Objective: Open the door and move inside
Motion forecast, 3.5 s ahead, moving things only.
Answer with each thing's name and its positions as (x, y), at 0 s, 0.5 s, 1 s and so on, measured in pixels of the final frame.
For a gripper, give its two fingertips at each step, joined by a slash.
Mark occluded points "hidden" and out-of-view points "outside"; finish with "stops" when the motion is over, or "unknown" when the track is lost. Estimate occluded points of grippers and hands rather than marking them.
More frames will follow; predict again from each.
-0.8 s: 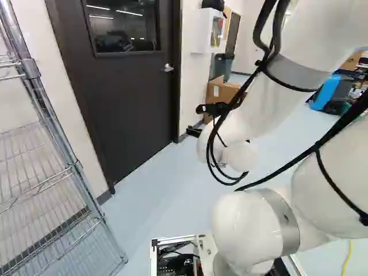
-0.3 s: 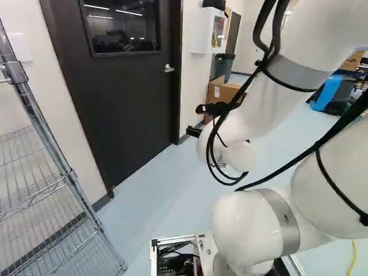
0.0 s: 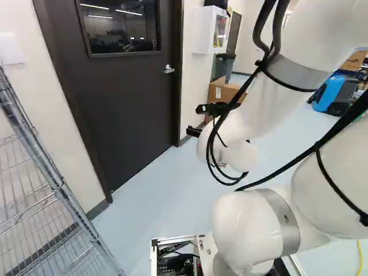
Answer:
robot's right gripper: (190, 125)/(215, 124) (190, 125)/(215, 124) (190, 125)/(215, 124) (190, 125)/(215, 124) (190, 125)/(215, 124) (190, 125)/(215, 124) (191, 121)/(216, 120) (191, 113)/(216, 112)

